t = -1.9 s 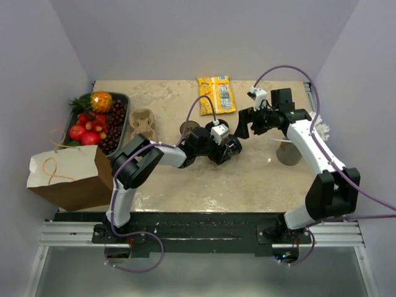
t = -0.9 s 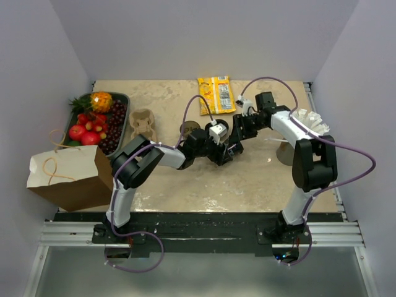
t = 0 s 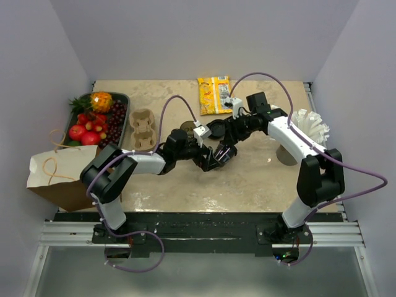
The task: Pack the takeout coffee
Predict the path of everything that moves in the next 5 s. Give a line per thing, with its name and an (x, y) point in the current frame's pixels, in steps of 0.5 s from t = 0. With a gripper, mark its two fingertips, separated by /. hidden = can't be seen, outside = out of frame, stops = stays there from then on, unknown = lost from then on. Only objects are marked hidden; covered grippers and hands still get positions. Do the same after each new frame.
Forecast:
black lidded coffee cup: (225, 154) (227, 156) (232, 161) (231, 156) (230, 151) (224, 146) (220, 142) (218, 140) stops
robot's left gripper: (211, 153)/(221, 164) (206, 162)/(212, 167) (212, 166)/(219, 170) (219, 163)/(225, 168) (221, 159)/(229, 164) (215, 153)/(223, 157) (211, 150)/(222, 154) (208, 150)/(220, 154) (204, 151)/(216, 156) (205, 151)/(217, 159) (206, 152)/(218, 162)
robot's right gripper: (223, 143)/(230, 139) (229, 137)/(234, 134) (239, 145)/(244, 142) (244, 153)/(249, 151) (238, 156)/(242, 154) (229, 147)/(233, 144) (224, 142)/(229, 139) (221, 141)/(227, 138) (219, 139)/(224, 136) (214, 130)/(219, 127) (214, 132)/(219, 129)

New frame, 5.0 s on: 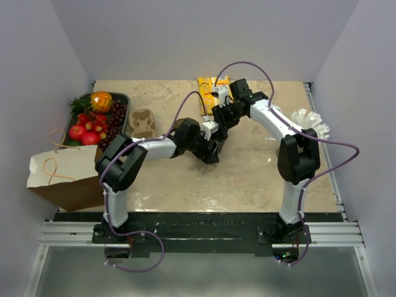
robot's left gripper: (206, 152)/(218, 162) (205, 152)/(216, 163) (204, 147)/(216, 158) (202, 148)/(213, 159) (203, 154)/(212, 164) (200, 162)/(208, 172) (193, 165)/(202, 173) (191, 166)/(200, 175) (190, 164)/(199, 174) (181, 128)/(190, 146) (105, 85)/(127, 103)
robot's right gripper: (214, 133)/(220, 130) (214, 140)/(220, 137) (214, 145)/(220, 141) (211, 142)/(217, 138) (209, 140)/(215, 135) (208, 142)/(213, 136) (207, 143)/(211, 136) (207, 143)/(211, 135) (209, 142)/(215, 132) (216, 124)/(225, 115) (195, 119)/(206, 108)

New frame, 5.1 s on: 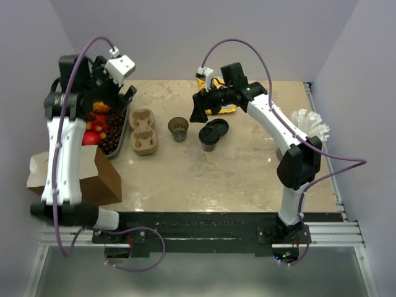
cardboard cup carrier: (143, 131) (143, 131) (143, 131) (143, 131) (143, 131) (143, 130) (139, 123) (115, 96) (92, 69) (62, 66) (54, 72)
robot's left gripper: (113, 81)/(132, 99) (136, 113)/(146, 116) (138, 129)/(149, 130) (138, 128)/(148, 129) (139, 127)/(147, 128) (139, 128)/(147, 128) (139, 121)/(146, 122) (133, 101)/(140, 103) (82, 61)/(93, 63) (45, 67)/(57, 66) (35, 71)/(48, 69)
robot's right gripper: (191, 120)/(202, 108) (206, 121)/(220, 111) (209, 126)/(224, 116) (210, 128)/(224, 118) (210, 130)/(225, 120) (211, 130)/(225, 120) (211, 130)/(225, 120) (208, 125)/(221, 114) (144, 144)/(151, 129) (93, 155)/(102, 137) (84, 161)/(94, 144)

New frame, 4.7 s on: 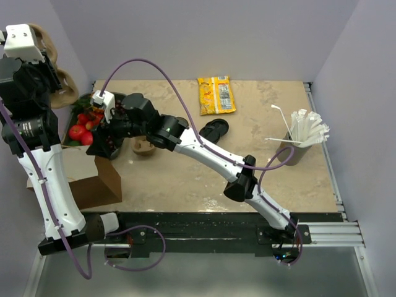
cardboard cup carrier: (53, 66) (54, 75) (62, 76) (82, 77) (122, 94) (137, 99) (144, 100) (149, 100) (154, 101) (153, 97) (156, 113)
brown paper bag: (74, 177) (74, 177) (86, 178) (133, 159) (181, 154) (192, 155) (193, 153) (194, 153) (194, 152) (196, 148) (197, 151)
robot's left gripper: (37, 67)/(49, 66) (39, 77)/(51, 75) (51, 80)/(62, 78) (72, 73)/(82, 73) (114, 91)/(120, 97) (132, 95)/(137, 102) (137, 95)/(142, 102) (141, 95)/(145, 101) (150, 97)/(154, 103) (149, 91)/(153, 98) (149, 108)/(154, 118)
robot's right gripper: (87, 153)/(96, 135) (86, 163)/(95, 148) (99, 156)/(99, 156) (140, 142)/(140, 142) (204, 144)/(204, 144) (209, 148)/(214, 138) (202, 143)/(208, 131) (206, 127)/(215, 112) (208, 127)/(214, 117) (209, 127)/(209, 127) (210, 136)/(210, 136)

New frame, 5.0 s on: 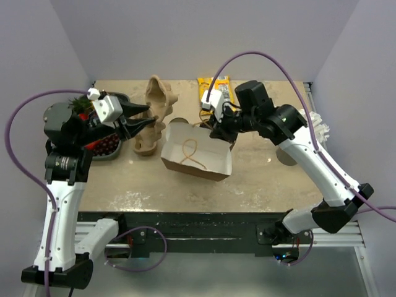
cardboard cup carrier: (156, 113) (165, 117) (195, 132) (204, 147) (199, 153) (205, 156) (208, 169) (208, 172) (208, 176) (209, 180) (208, 181)
brown paper bag: (197, 151) (195, 158) (194, 161) (194, 164) (197, 162) (198, 167) (200, 167) (201, 166) (204, 166) (207, 168) (207, 170)
robot's left gripper: (150, 107)/(154, 117) (151, 112)/(156, 123) (186, 128)/(187, 140) (198, 141)/(198, 153) (197, 149)/(197, 159) (200, 152)/(198, 161) (206, 164)/(202, 173) (207, 166)/(204, 170) (203, 165)/(203, 165) (205, 160)/(202, 174) (222, 171)/(218, 181)
robot's right gripper: (211, 135)/(211, 134) (207, 143)/(207, 143) (207, 143)/(207, 143) (206, 146)/(206, 146) (209, 148)/(209, 147) (211, 151)/(211, 150) (214, 148)/(214, 148) (215, 146)/(215, 146) (217, 147)/(217, 147) (222, 153)/(222, 153) (223, 156)/(223, 155)

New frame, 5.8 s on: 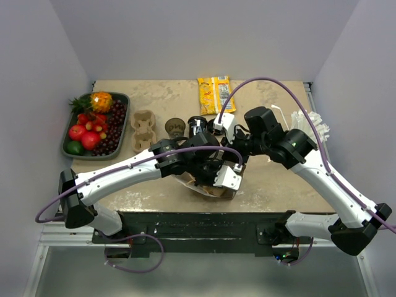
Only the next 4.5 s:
cardboard cup carrier: (207, 183) (213, 171) (197, 140) (159, 141) (128, 176) (135, 169) (138, 174) (139, 185) stops
brown paper bag: (207, 171) (210, 176) (213, 171) (215, 166) (214, 166) (216, 166) (218, 165) (218, 163) (217, 160) (217, 157)
robot's left gripper: (220, 182)/(219, 186) (220, 176)/(220, 176) (205, 129)/(205, 130) (134, 105)/(134, 105) (136, 167)/(137, 167) (144, 165)/(145, 165) (154, 165)/(160, 173) (151, 169)/(150, 186) (140, 171)/(137, 185) (141, 175)/(138, 186)
robot's right gripper: (223, 156)/(223, 156) (223, 155)/(224, 155) (227, 150)/(227, 150) (229, 147)/(229, 146) (227, 143)/(227, 143) (228, 143)/(228, 142) (229, 141)/(229, 141) (228, 140)/(228, 140) (230, 139)/(231, 139) (231, 139)/(232, 139)

